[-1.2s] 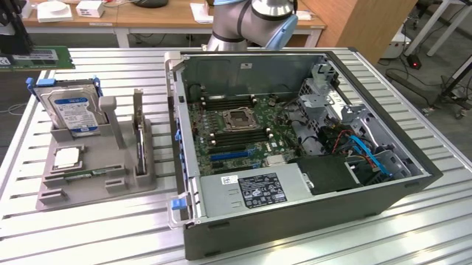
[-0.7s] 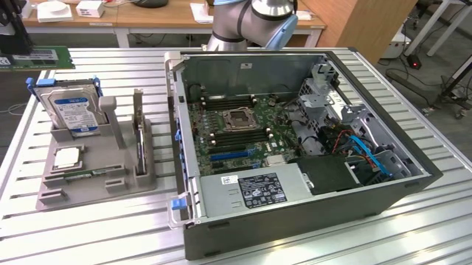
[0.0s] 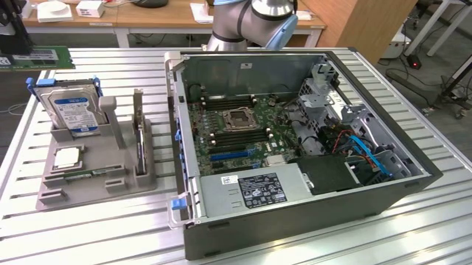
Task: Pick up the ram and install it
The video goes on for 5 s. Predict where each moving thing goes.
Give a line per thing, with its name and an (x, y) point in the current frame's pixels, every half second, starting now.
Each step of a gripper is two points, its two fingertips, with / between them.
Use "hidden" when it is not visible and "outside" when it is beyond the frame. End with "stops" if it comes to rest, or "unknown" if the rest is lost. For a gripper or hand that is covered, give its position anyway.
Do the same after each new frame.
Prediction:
green RAM stick: (18, 59) (21, 59) (25, 59) (29, 59) (34, 58) (34, 58) (36, 58) (40, 58) (44, 58) (48, 58) (50, 58)
gripper: (22, 51)/(22, 51) (25, 51)/(25, 51) (30, 51)/(29, 51) (37, 51)/(37, 51) (40, 51)/(40, 51) (40, 51)/(40, 51) (41, 51)/(41, 51) (47, 51)/(47, 51) (55, 51)/(55, 51) (62, 51)/(62, 51) (68, 50)/(68, 51)

